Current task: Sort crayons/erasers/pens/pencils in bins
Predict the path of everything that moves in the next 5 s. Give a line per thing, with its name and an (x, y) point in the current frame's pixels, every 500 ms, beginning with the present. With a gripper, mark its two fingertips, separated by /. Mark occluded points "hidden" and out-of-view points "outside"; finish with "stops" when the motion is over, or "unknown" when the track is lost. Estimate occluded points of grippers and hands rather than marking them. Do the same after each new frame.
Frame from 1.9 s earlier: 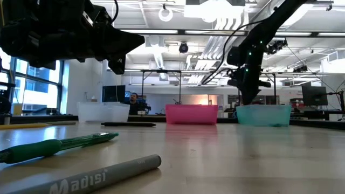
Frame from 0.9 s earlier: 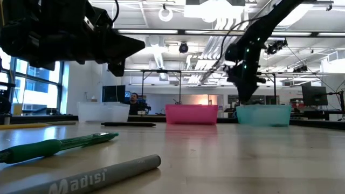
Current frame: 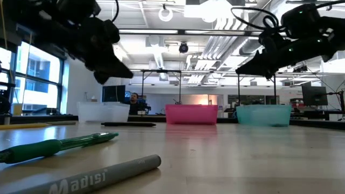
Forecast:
gray crayon: (61, 123) (61, 123) (61, 123) (61, 123) (61, 123) (65, 122) (86, 106) (107, 96) hidden hidden hidden
robot's left gripper: (135, 75)/(135, 75) (79, 92)/(79, 92) (75, 104)/(76, 104) (68, 115)/(73, 116) (65, 126)/(69, 126) (74, 123)/(74, 123) (102, 85)/(103, 85) (114, 92)/(114, 92) (113, 104)/(113, 104) (114, 103)/(116, 102) (122, 80)/(122, 80)
robot's right gripper: (236, 72)/(236, 72) (241, 70)/(241, 70) (244, 67)/(244, 67) (244, 66)/(244, 66) (243, 65)/(243, 65) (243, 64)/(243, 64) stops

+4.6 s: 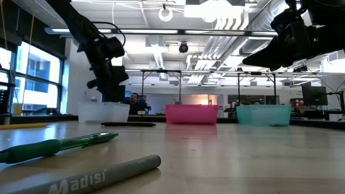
black pen: (128, 124) (128, 124) (128, 124) (128, 124) (128, 124) (128, 124) (128, 124) (128, 124) (128, 124) (129, 124) (144, 116)
robot's left gripper: (114, 102)/(116, 101) (125, 75)/(125, 75) (130, 67)/(130, 67) (128, 98)/(128, 98) (138, 117)/(138, 118) (140, 128)/(140, 129) (138, 128)/(138, 128) (143, 111)/(143, 111) (141, 121)/(141, 121) (142, 128)/(141, 128) (158, 112)/(158, 112)

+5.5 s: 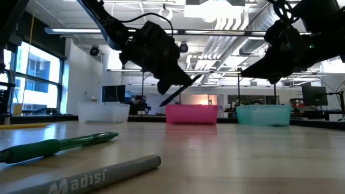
black pen: (181, 91) (189, 63) (194, 51) (195, 48) (196, 46) (206, 42) (227, 54) (218, 74) (196, 95) hidden hidden
robot's left gripper: (189, 82)/(189, 82) (193, 52)/(193, 52) (196, 33)/(196, 33) (196, 31)/(196, 31) (197, 32)/(197, 28) (191, 45)/(193, 42) (171, 54)/(171, 53) (147, 57)/(147, 57) (144, 61)/(144, 61) stops
robot's right gripper: (241, 74)/(241, 74) (225, 73)/(226, 77) (197, 44)/(199, 56) (187, 40)/(189, 49) (188, 46)/(188, 48) (195, 45)/(195, 46) (229, 63)/(230, 63) (216, 77)/(217, 77) (195, 103)/(195, 102) (193, 114)/(193, 114) (194, 109)/(194, 108)

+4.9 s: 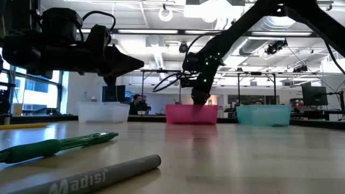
robot's left gripper: (144, 64)/(144, 64) (144, 67)/(144, 67) (144, 69)/(144, 69) (144, 68)/(144, 68) (147, 72)/(147, 72) (144, 75)/(144, 75) (133, 92)/(133, 92) stops
robot's right gripper: (193, 114)/(194, 113) (189, 89)/(189, 89) (208, 64)/(208, 64) (229, 44)/(229, 44) (277, 45)/(277, 45) (335, 66)/(335, 66) outside outside outside outside outside

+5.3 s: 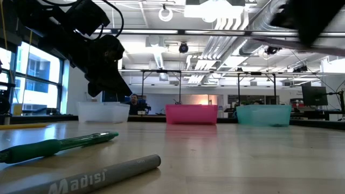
pale pink pen: (302, 47) (201, 52) (193, 78) (194, 100) (191, 103) (189, 106) hidden hidden hidden hidden hidden
robot's left gripper: (132, 94)/(132, 94) (133, 93)/(133, 93) (134, 92)/(134, 92) (134, 92)/(134, 92) (134, 92)/(134, 92) (131, 96)/(131, 96) (125, 98)/(125, 98) (104, 93)/(104, 93) (71, 100)/(71, 100) (52, 118)/(55, 117) (44, 129)/(50, 128)
robot's right gripper: (317, 52)/(314, 54) (200, 51)/(200, 52) (191, 76)/(192, 76) (194, 99)/(194, 100) (191, 108)/(191, 108) (190, 107)/(191, 107) (191, 112)/(191, 112) (192, 98)/(193, 99) (191, 68)/(191, 68) (199, 54)/(199, 54) (197, 52)/(197, 52)

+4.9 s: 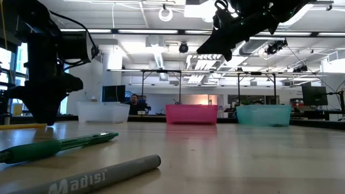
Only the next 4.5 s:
yellow pencil: (24, 126) (29, 124) (34, 121) (98, 90) (127, 76) (130, 75) (132, 77) (132, 78) (150, 73) (203, 70)
robot's left gripper: (46, 126)/(52, 126) (47, 128)/(48, 128) (70, 115)/(70, 115) (121, 73)/(121, 73) (128, 59)/(128, 59) (129, 59)/(129, 59) (129, 57)/(129, 57) (129, 57)/(129, 57) (131, 51)/(133, 46) (133, 44)/(133, 42)
robot's right gripper: (198, 52)/(198, 52) (197, 51)/(197, 51) (197, 52)/(197, 52) (196, 52)/(196, 52) (170, 54)/(171, 61) (137, 60)/(139, 72) (128, 59)/(131, 68) (129, 63)/(129, 64) (142, 56)/(143, 57) (193, 55)/(193, 56)

